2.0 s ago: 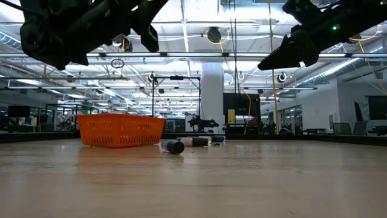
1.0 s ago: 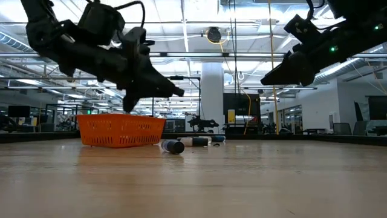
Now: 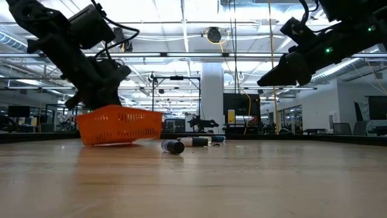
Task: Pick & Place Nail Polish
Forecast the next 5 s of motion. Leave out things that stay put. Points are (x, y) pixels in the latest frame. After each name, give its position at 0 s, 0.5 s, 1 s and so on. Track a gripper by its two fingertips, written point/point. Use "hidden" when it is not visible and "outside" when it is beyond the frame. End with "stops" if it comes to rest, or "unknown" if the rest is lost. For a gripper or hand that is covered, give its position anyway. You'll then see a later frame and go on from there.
robot's left gripper: (122, 119)/(124, 118) (118, 120)/(121, 119) (115, 118)/(118, 117) (123, 109)/(126, 107) (121, 111)/(133, 106) (129, 103)/(143, 94) (158, 44)/(162, 27) (156, 49)/(161, 32) (156, 49)/(161, 32) stops
robot's right gripper: (258, 81)/(261, 78) (258, 81)/(261, 78) (258, 81)/(261, 78) (258, 81)/(261, 78) (258, 81)/(261, 78) (252, 83)/(252, 84) (237, 102)/(235, 105) (206, 128)/(206, 124) (198, 139)/(199, 136) (199, 147)/(199, 143) (207, 146)/(203, 141)

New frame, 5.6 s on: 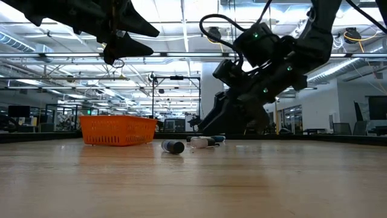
pale pink nail polish bottle: (203, 143) (203, 143) (198, 144) (200, 146) (201, 146) (201, 146) (200, 146) (199, 146) (205, 125) (214, 82) (215, 68)
robot's left gripper: (155, 52)/(160, 35) (155, 52)/(160, 35) (155, 52)/(160, 36) (155, 53)/(160, 36) (155, 53)/(160, 36) (155, 53)/(160, 36) (155, 53)/(160, 36) (155, 53)/(160, 36) (155, 54)/(160, 35) (177, 69)/(185, 48) (208, 79)/(217, 57)
robot's right gripper: (203, 133)/(200, 129) (210, 141)/(203, 135) (212, 151)/(206, 147) (221, 157)/(211, 153) (207, 137)/(198, 129) (218, 150)/(208, 143) (216, 162)/(209, 156) (217, 165)/(213, 162) (214, 142)/(212, 139) (219, 81)/(219, 77) (217, 71)/(217, 68)

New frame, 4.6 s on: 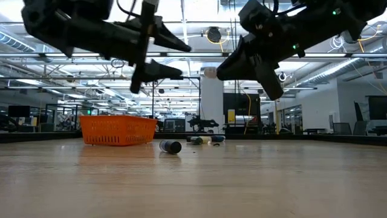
pale pink nail polish bottle: (216, 73) (214, 67) (215, 67) (213, 71) hidden hidden hidden hidden (144, 27) (144, 41) (128, 88)
robot's left gripper: (184, 72)/(191, 50) (212, 79)/(221, 58) (218, 76)/(226, 55) (218, 72)/(220, 68) (180, 73)/(183, 71) (165, 17)/(164, 11) outside outside (144, 23)/(142, 24) (148, 33)/(149, 34) (130, 92)/(132, 92)
robot's right gripper: (219, 76)/(219, 73) (216, 71)/(216, 68) (216, 71)/(216, 68) (217, 76)/(218, 70) (219, 85)/(221, 75) (220, 89)/(222, 79) stops

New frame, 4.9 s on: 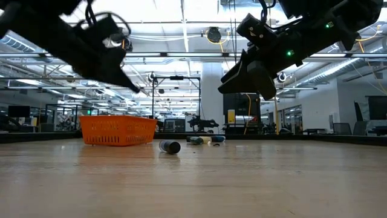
pale pink nail polish bottle: (129, 84) (123, 107) hidden hidden hidden hidden hidden hidden hidden hidden hidden
lavender nail polish bottle: (170, 147) (170, 147) (170, 147) (170, 147) (169, 147) (168, 148) (167, 148) (167, 148) (171, 148) (186, 148) (183, 134)
robot's left gripper: (132, 84)/(135, 84) (125, 112)/(132, 111) (127, 111)/(135, 110) (130, 109)/(138, 107) (130, 109)/(138, 107) (130, 110)/(139, 108) (166, 74)/(163, 68) (165, 115)/(159, 115) (160, 148)/(155, 150) (166, 165)/(162, 168) (169, 147)/(168, 148)
robot's right gripper: (220, 90)/(222, 81) (218, 91)/(219, 83) (205, 88)/(203, 89) (163, 132)/(163, 128) (197, 154)/(194, 147) (198, 149)/(194, 143) (202, 151)/(197, 144) (215, 132)/(209, 128) (217, 135)/(211, 131) (215, 133)/(210, 129) (224, 141)/(218, 136)

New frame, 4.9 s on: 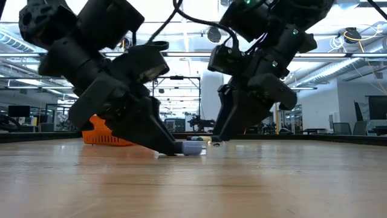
lavender nail polish bottle: (185, 148) (175, 79) (169, 81) (176, 71) (184, 71) (191, 71) (197, 70) (197, 71) (197, 71) (198, 76) (203, 93)
robot's left gripper: (167, 160)/(166, 161) (172, 83)/(171, 85) (165, 81)/(164, 83) (172, 72)/(172, 74) (180, 66)/(180, 68) (194, 73)/(194, 76) (193, 71)/(194, 74) (193, 71)/(194, 74) (193, 71)/(194, 74) (193, 73)/(195, 75) (198, 76)/(207, 76)
robot's right gripper: (223, 139)/(217, 135) (217, 141)/(215, 138) (199, 101)/(199, 107) (195, 64)/(194, 78) (194, 52)/(192, 68) (193, 53)/(192, 68) (194, 59)/(193, 73) (194, 62)/(193, 72) (194, 65)/(194, 70) (195, 71)/(195, 75) (200, 91)/(201, 94)

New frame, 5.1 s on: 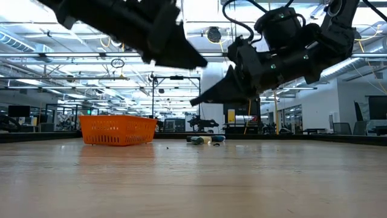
lavender nail polish bottle: (204, 97) (211, 94) (216, 76) (206, 72) (200, 56) (200, 59) (200, 73) (201, 82) (204, 88) (214, 112) (227, 145)
robot's left gripper: (198, 68)/(207, 66) (173, 51)/(179, 41) (160, 70)/(166, 55) (158, 79)/(164, 66) (163, 77)/(167, 62) (194, 73)/(199, 66) (191, 91)/(198, 83) (201, 112)/(207, 104) (214, 122)/(220, 122) (216, 122)/(217, 122) (202, 106)/(202, 106)
robot's right gripper: (202, 98)/(203, 100) (207, 105)/(207, 104) (217, 80)/(216, 74) (204, 77)/(204, 74) (197, 56)/(197, 58) (197, 56)/(197, 57) (200, 74)/(199, 75) (199, 89)/(197, 90) (204, 94)/(202, 96) (204, 94)/(201, 96) (212, 85)/(205, 93)

